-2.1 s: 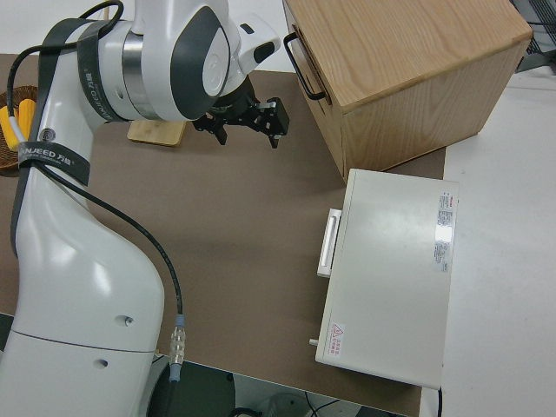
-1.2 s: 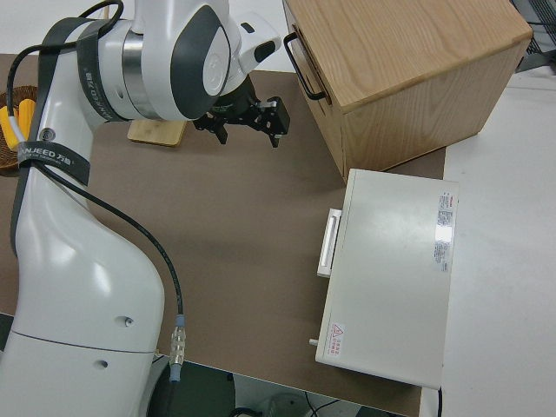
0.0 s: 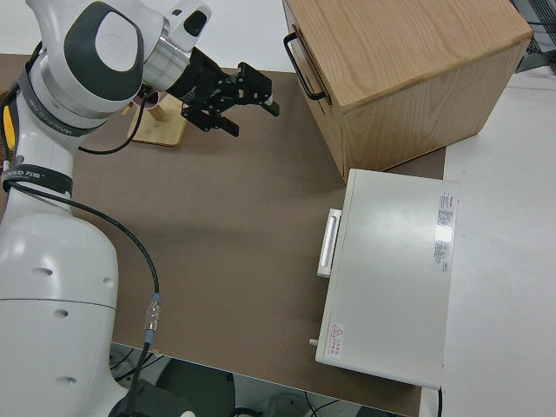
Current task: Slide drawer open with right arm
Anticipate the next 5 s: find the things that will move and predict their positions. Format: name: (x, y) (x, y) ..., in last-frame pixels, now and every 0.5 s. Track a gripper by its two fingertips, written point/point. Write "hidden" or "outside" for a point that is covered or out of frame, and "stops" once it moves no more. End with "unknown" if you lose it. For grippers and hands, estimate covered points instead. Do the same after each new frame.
wooden drawer with black handle: (375, 54) (375, 54) (375, 54) (375, 54) (375, 54) (375, 54) (375, 54) (375, 54) (374, 54) (371, 56) (351, 63)
robot's right gripper: (279, 112)/(242, 132) (275, 82)/(252, 111) (274, 60)/(262, 95) (275, 50)/(274, 85) (277, 57)/(279, 88) (287, 49)/(290, 79) (294, 52)/(298, 81) (305, 53)/(308, 73) (307, 62)/(308, 68) (303, 63)/(304, 69) (276, 74)/(278, 80)

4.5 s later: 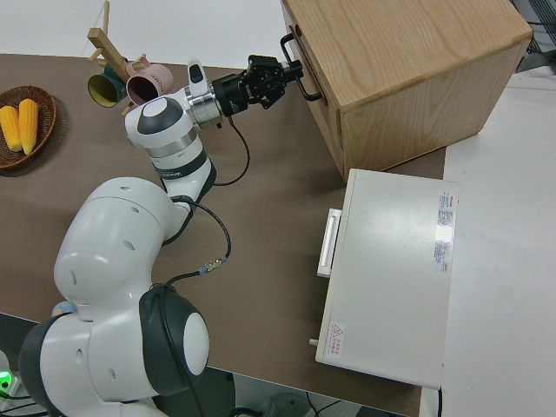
wooden drawer with black handle: (371, 56) (349, 64) (327, 72) (305, 80) (286, 87) (272, 92) (265, 94) (258, 97) stops
small green carton: hidden hidden (322, 87) (299, 95) (280, 102) (266, 107) (259, 110) (252, 113) (249, 116) stops
robot's right gripper: (302, 64)/(303, 70) (275, 74)/(277, 80) (253, 83)/(255, 89) (231, 92)/(233, 98) (209, 100)/(211, 105) (189, 107)/(191, 112) (177, 113)/(179, 118) (177, 113)/(179, 118) (176, 112)/(179, 118) (158, 98)/(171, 120) (153, 103)/(163, 125)

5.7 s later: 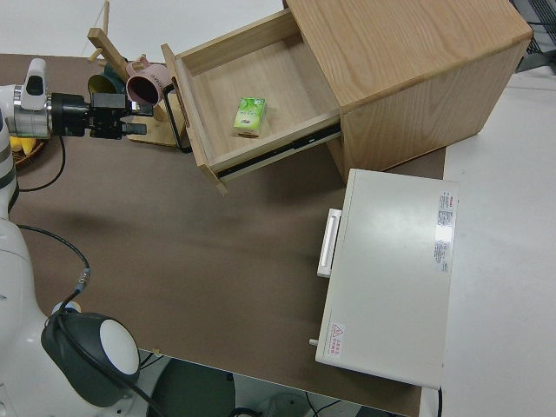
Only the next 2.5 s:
robot's right gripper: (153, 112)/(147, 130) (172, 125)/(150, 133) (205, 131)/(168, 129) (243, 134)/(200, 128) (262, 139)/(214, 136) (275, 135)/(226, 134)

